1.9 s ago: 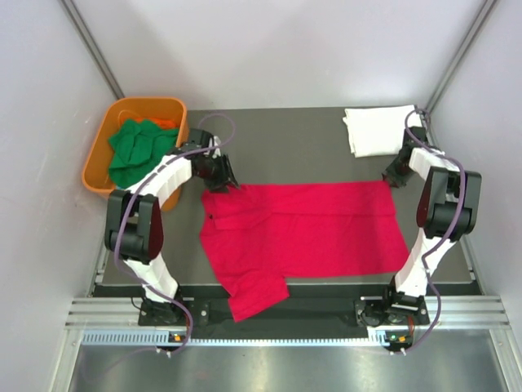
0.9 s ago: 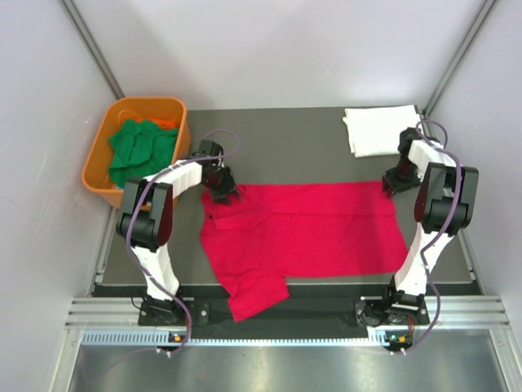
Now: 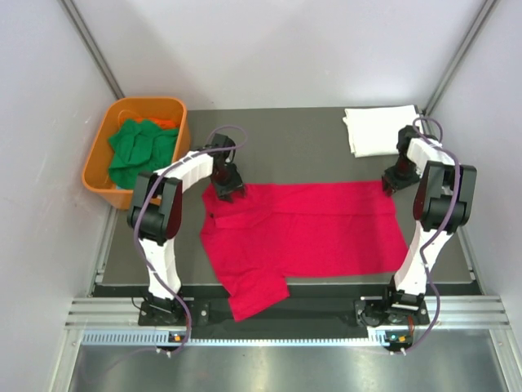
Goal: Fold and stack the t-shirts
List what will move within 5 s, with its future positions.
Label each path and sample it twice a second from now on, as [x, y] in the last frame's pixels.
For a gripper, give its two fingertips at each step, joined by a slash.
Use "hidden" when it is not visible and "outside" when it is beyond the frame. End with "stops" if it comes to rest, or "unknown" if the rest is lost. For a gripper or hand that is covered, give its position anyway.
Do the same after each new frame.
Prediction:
robot's left gripper: [232, 201]/[243, 196] [233, 188]/[246, 183] [222, 204]/[232, 200] [233, 212]/[244, 211] [213, 222]/[224, 217] [216, 226]/[226, 221] [222, 223]/[222, 223] [222, 218]/[222, 218] [230, 231]/[230, 231] [232, 240]/[232, 240] [226, 222]/[234, 220]
robot's right gripper: [386, 192]/[388, 196] [379, 176]/[384, 182] [300, 176]/[309, 180] [283, 189]/[291, 192] [259, 218]/[267, 221] [256, 216]/[263, 220] [260, 217]/[260, 217] [261, 215]/[261, 215] [265, 215]/[265, 215] stops

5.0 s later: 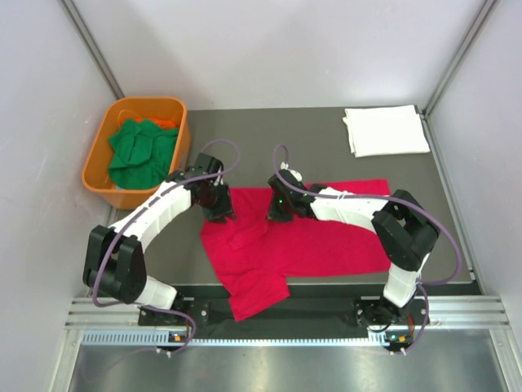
robot's left gripper: [226, 222]/[234, 220] [223, 203]/[228, 201] [214, 209]/[220, 207] [214, 202]/[221, 200] [227, 220]/[232, 218] [225, 226]/[231, 223] [225, 226]/[231, 223] [225, 226]/[231, 223] [222, 223]/[228, 221] stops
robot's right gripper: [267, 218]/[267, 218] [265, 222]/[268, 222] [263, 232]/[267, 232] [267, 226]/[273, 226] [263, 226]/[270, 228] [255, 219]/[261, 221] [259, 219]/[262, 219] [268, 223]/[268, 223] [270, 224]/[272, 225] [263, 227]/[269, 229] [274, 225]/[274, 225]

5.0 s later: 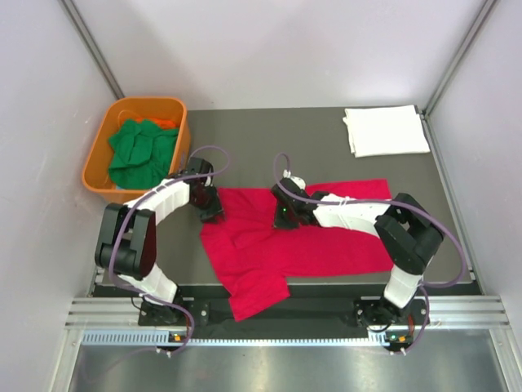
red t-shirt: [298, 238] [298, 238] [298, 238] [298, 238] [298, 238] [298, 238] [302, 232] [304, 229] [304, 229] [303, 222] [300, 217]
robot's left gripper: [218, 222]/[225, 219] [215, 223]/[224, 219] [221, 276]/[230, 274] [226, 315]/[235, 315] [235, 314]/[243, 314] [236, 317]/[240, 317] [251, 269]/[251, 269] [240, 242]/[240, 242] [240, 242]/[240, 242] [235, 222]/[235, 222] [221, 203]/[221, 203]
robot's right gripper: [274, 226]/[274, 226] [279, 217]/[288, 219] [307, 209]/[315, 213] [317, 213]/[324, 217] [317, 213]/[325, 217] [320, 214]/[328, 218] [366, 213]/[372, 221] [416, 254]/[419, 264] [412, 258]/[415, 268] [415, 250]/[415, 250] [405, 225]/[405, 225]

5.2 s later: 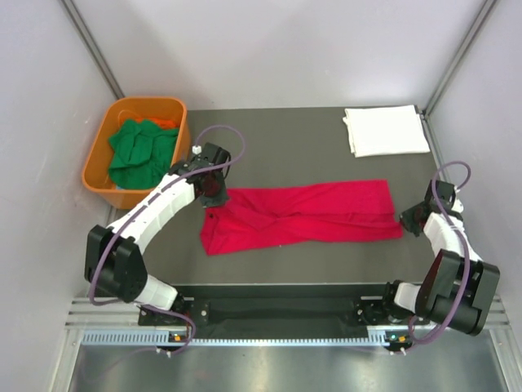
robot's left gripper: [221, 205]/[221, 205] [223, 209]/[223, 209] [227, 233]/[227, 233] [222, 247]/[222, 247] [224, 260]/[224, 260] [226, 243]/[226, 243] [221, 218]/[221, 218] [220, 214]/[220, 214] [217, 213]/[217, 213] [217, 210]/[217, 210] [212, 200]/[221, 199]
robot's right gripper: [403, 223]/[403, 223] [401, 216]/[401, 216] [403, 225]/[403, 225] [411, 237]/[411, 237] [406, 246]/[406, 246] [403, 234]/[403, 234] [402, 226]/[402, 226] [400, 220]/[400, 220] [401, 219]/[401, 219] [402, 217]/[402, 217] [402, 214]/[406, 219]

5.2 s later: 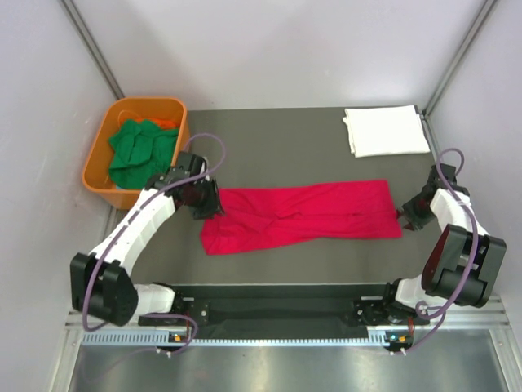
robot's left gripper: [215, 216]/[224, 214] [221, 245]/[231, 241] [216, 248]/[224, 245] [204, 243]/[213, 240] [201, 240]/[212, 237] [227, 199]/[237, 196] [233, 202]/[243, 200] [231, 200]/[241, 198] [231, 195]/[241, 194] stops
robot's right gripper: [399, 220]/[404, 226] [394, 228]/[398, 234] [398, 232]/[398, 232] [399, 233]/[399, 233] [403, 238]/[403, 238] [412, 202]/[415, 206] [396, 199]/[403, 204] [387, 188]/[392, 191] [392, 184]/[392, 184] [395, 179]/[399, 181] [396, 198]/[400, 202]

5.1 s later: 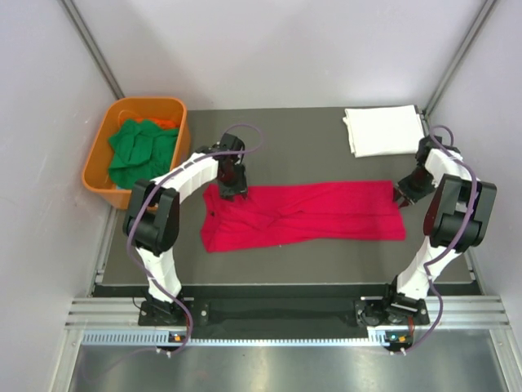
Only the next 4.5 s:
robot's left gripper: [234, 200]/[245, 199] [230, 213]/[241, 211] [231, 205]/[243, 203] [208, 174]/[218, 168] [189, 134]/[194, 125] [188, 137]/[194, 128] [190, 140]/[196, 130] [191, 140]/[197, 131] [192, 143]/[197, 134] [193, 148]/[198, 138]
robot's right gripper: [395, 203]/[399, 208] [402, 209]/[404, 212] [407, 200]/[410, 203] [316, 167]/[326, 165] [242, 208]/[247, 201] [236, 222]/[239, 216] [242, 215]/[243, 213] [243, 214]/[243, 214] [249, 203]/[249, 203] [256, 197]/[256, 197]

